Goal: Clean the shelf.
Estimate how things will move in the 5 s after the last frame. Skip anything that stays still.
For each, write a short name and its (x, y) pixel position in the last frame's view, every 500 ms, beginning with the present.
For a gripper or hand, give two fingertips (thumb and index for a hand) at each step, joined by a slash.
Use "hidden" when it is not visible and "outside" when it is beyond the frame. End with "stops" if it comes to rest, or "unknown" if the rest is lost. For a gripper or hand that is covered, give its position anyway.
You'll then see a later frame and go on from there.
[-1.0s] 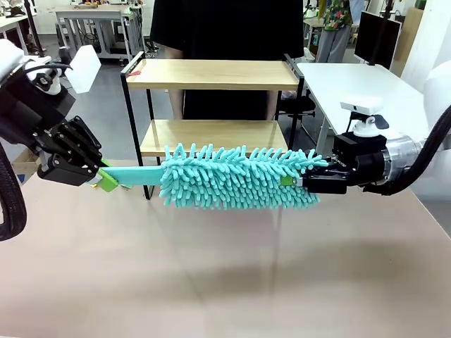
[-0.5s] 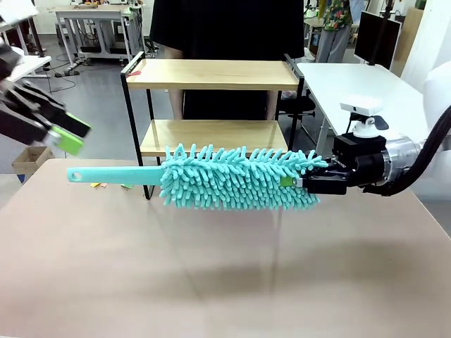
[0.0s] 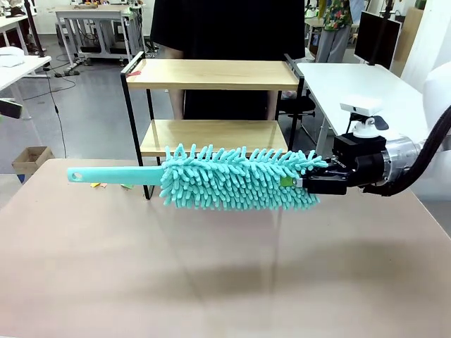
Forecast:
turquoise microfiber duster: (211, 178) (228, 130) (303, 53) (403, 15) (424, 44) (407, 101) (403, 114) stops
robot's right gripper: (271, 178)/(274, 181) (279, 159)/(282, 163) (348, 44)/(349, 46) outside/(450, 18) outside (432, 118)/(428, 117) (428, 123)/(423, 122) (428, 124)/(424, 123) (428, 124)/(424, 123) (428, 123)/(423, 123) (439, 126)/(417, 122)

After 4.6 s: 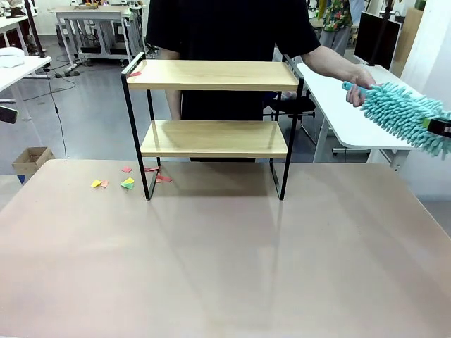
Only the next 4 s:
turquoise microfiber duster: (402, 115) (401, 112) (401, 110) (398, 110) (396, 109) (395, 106) (322, 122) hidden hidden
hand on the right: (373, 88)/(361, 101) (370, 86)/(359, 99) (367, 84)/(357, 98) (362, 83)/(351, 98) (357, 82)/(348, 96) (355, 81)/(347, 96) (326, 97)/(333, 104) outside outside
robot's right gripper: (428, 123)/(423, 123) (442, 126)/(416, 122) outside/(442, 88) outside outside outside stops

